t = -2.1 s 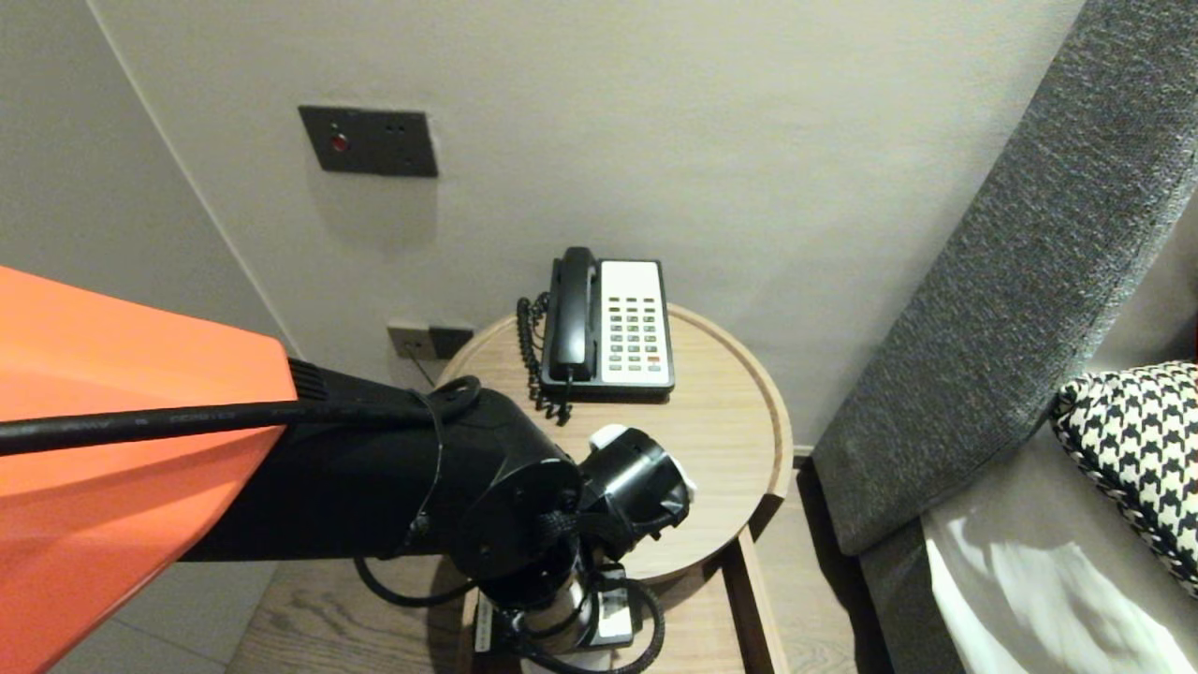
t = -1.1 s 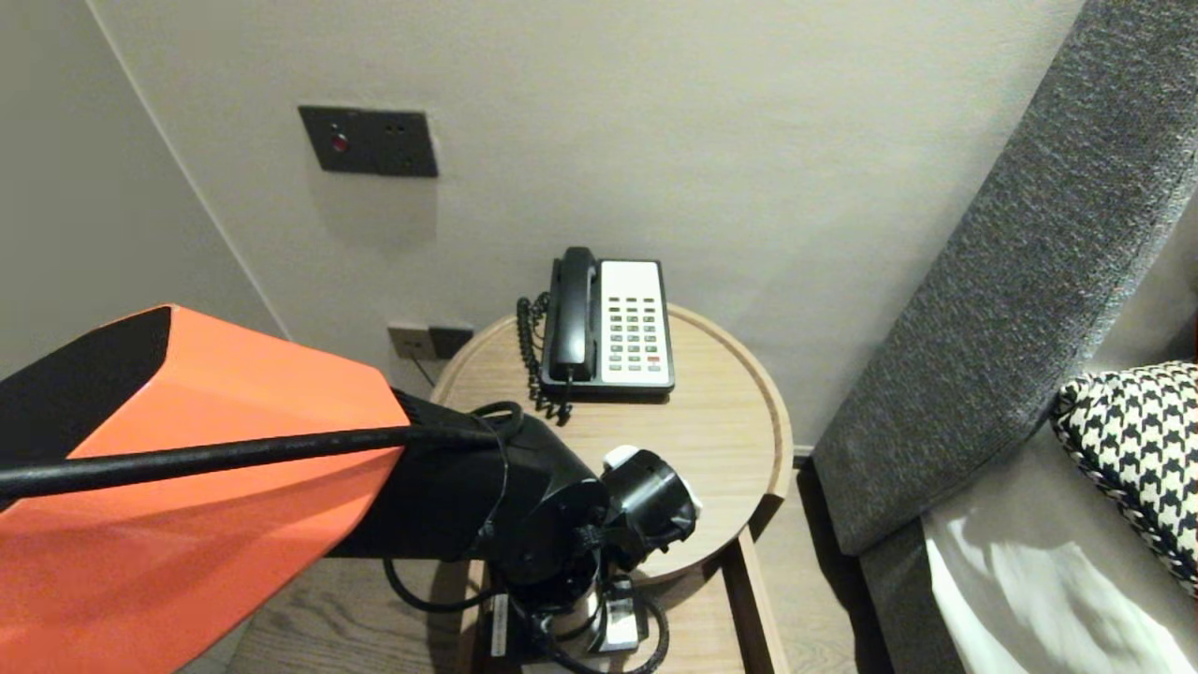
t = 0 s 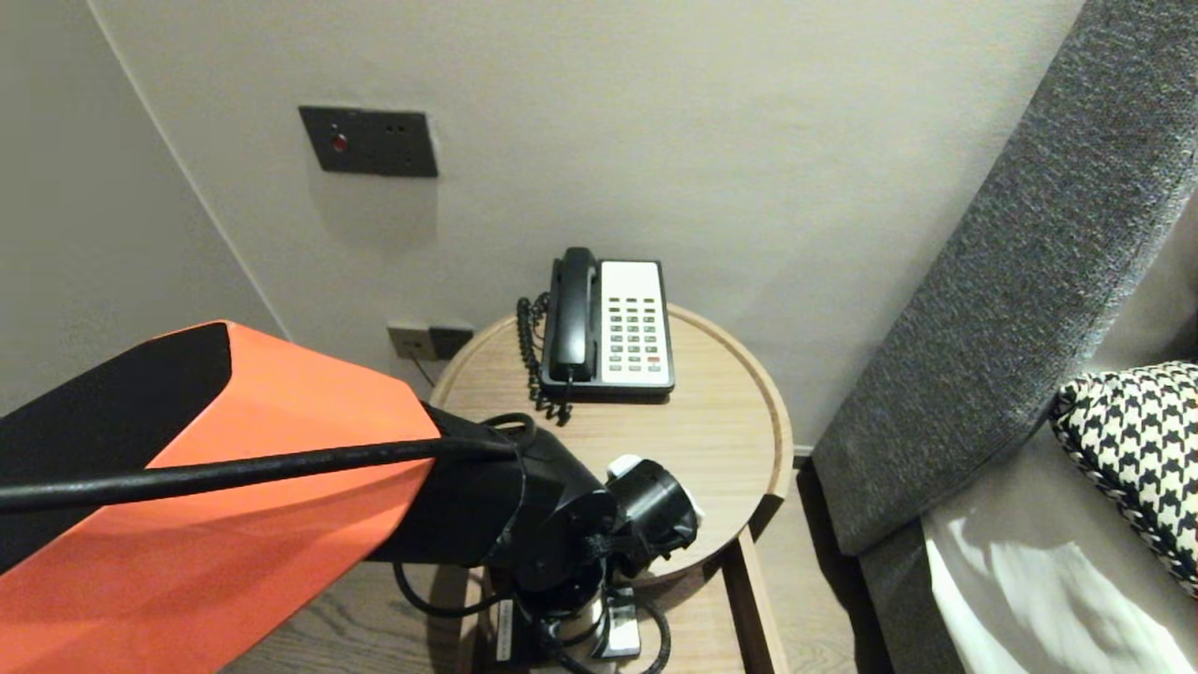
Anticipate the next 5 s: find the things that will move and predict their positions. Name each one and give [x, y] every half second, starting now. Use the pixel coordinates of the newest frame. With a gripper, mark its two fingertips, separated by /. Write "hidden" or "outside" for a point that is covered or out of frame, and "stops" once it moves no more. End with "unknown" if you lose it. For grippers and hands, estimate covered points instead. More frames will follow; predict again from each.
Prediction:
white round container: [571, 635] hidden hidden hidden hidden [505, 608] [524, 569] [524, 555] [531, 541] [538, 531] [543, 524]
robot's left gripper: [533, 653]/[617, 648] [528, 663]/[614, 658] outside/[612, 672] outside [464, 663]/[570, 662] [472, 593]/[578, 584] [483, 553]/[587, 546] [477, 542]/[576, 544] [492, 530]/[583, 530] [498, 524]/[587, 523] [503, 517]/[590, 516]

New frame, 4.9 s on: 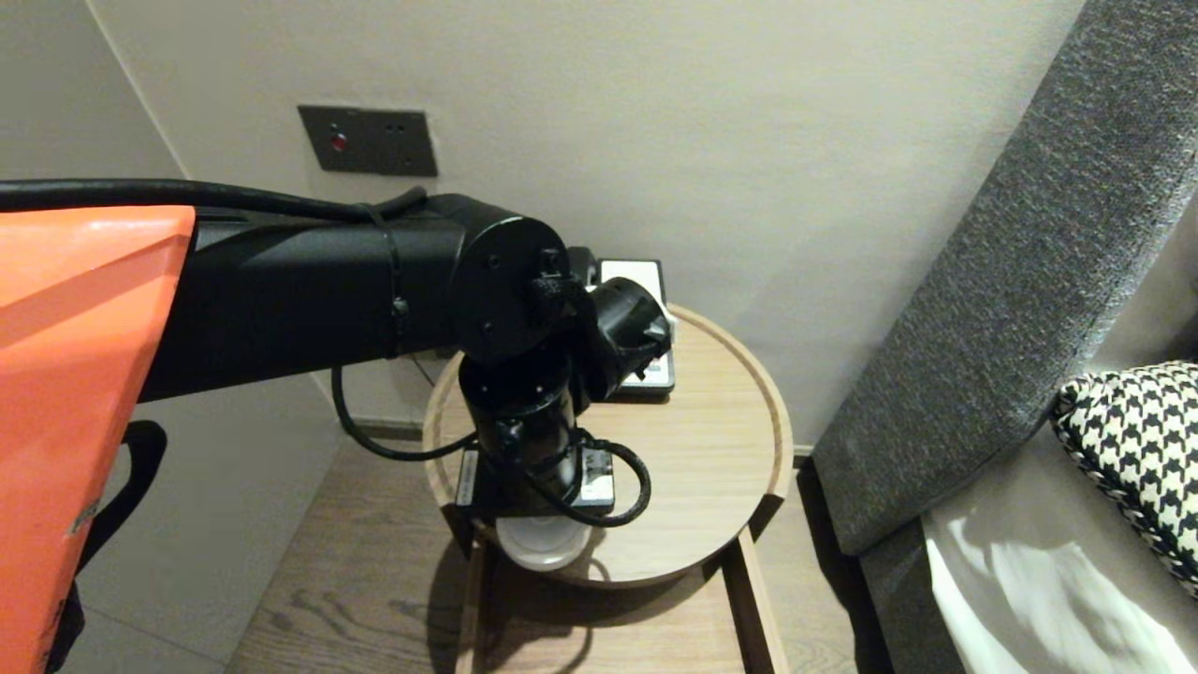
robot's left gripper: [503, 518]/[590, 516] [503, 516]/[589, 517] [506, 516]/[591, 517] [506, 516]/[591, 516] [508, 513]/[592, 513] [506, 512]/[590, 512] [499, 510]/[594, 509] [495, 499]/[602, 496] [479, 445]/[600, 437] [405, 471]/[472, 466] outside

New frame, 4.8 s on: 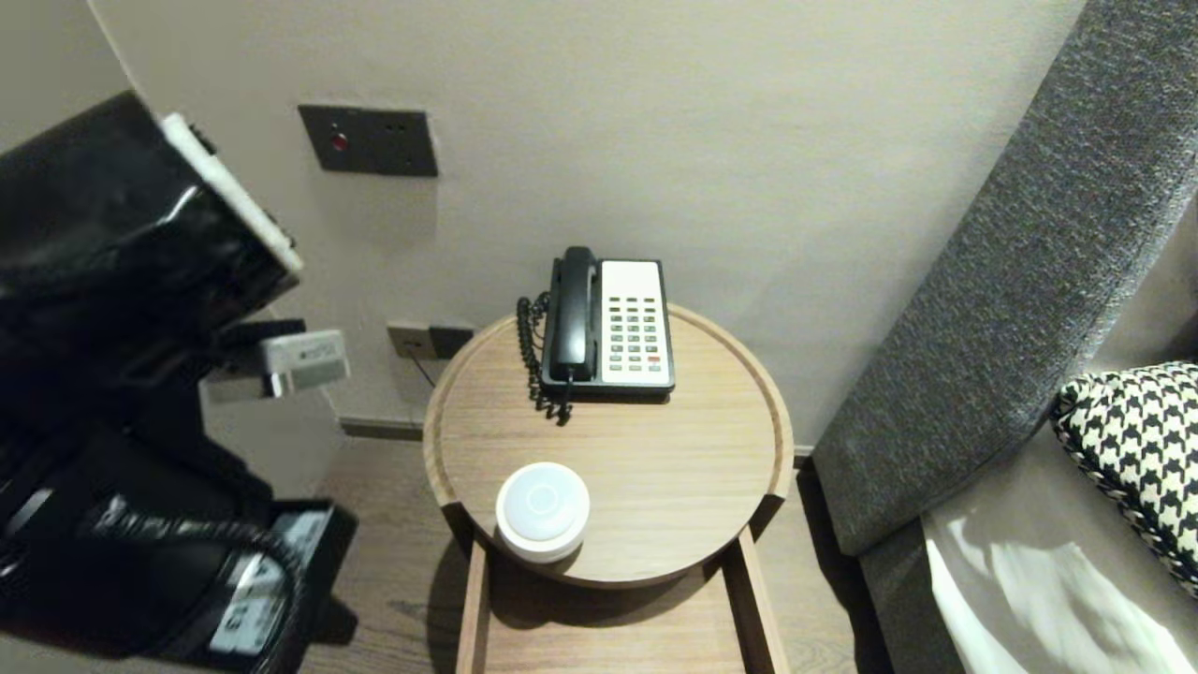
wooden drawer with curved front: [618, 644] [618, 644] [618, 644] [618, 644] [618, 644] [617, 631] [616, 616] [614, 579] [610, 528] stops
robot's left gripper: [345, 627]/[348, 627] outside outside outside outside outside outside [505, 668]/[508, 668] [512, 587]/[514, 587] [512, 575]/[514, 575] [458, 613]/[460, 613]

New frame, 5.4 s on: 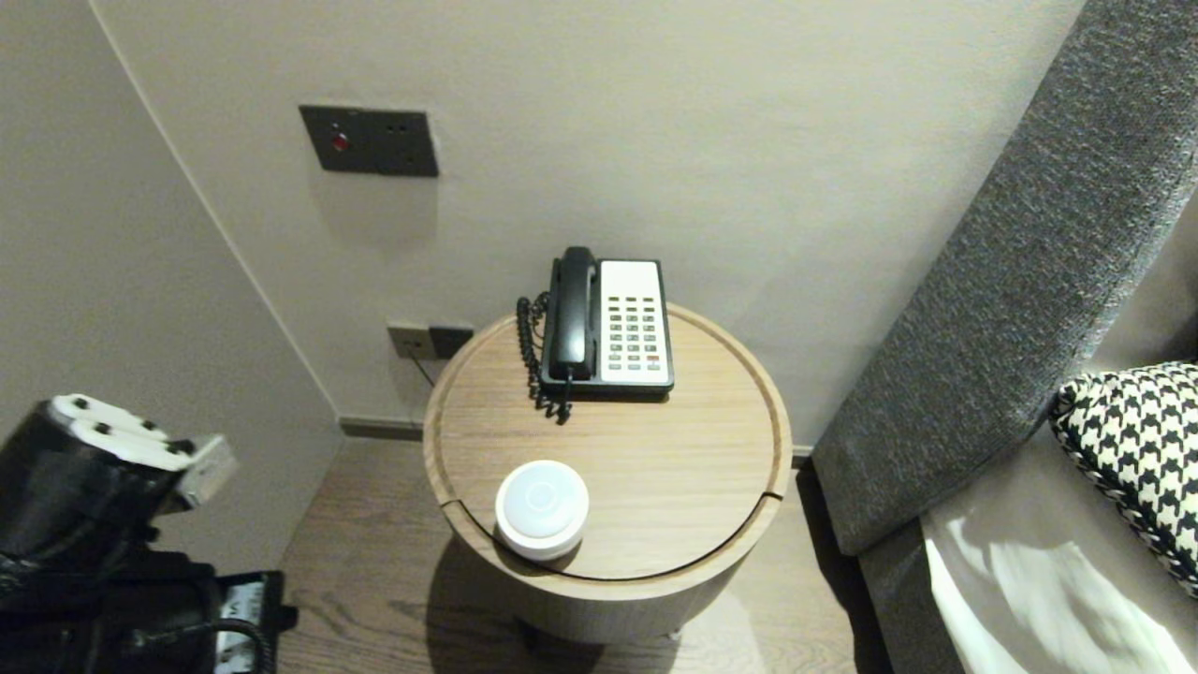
robot's left gripper: [293, 617]/[295, 617] [37, 579]/[40, 578] [23, 573]/[27, 572] [62, 663]/[65, 663] outside outside outside outside outside outside outside

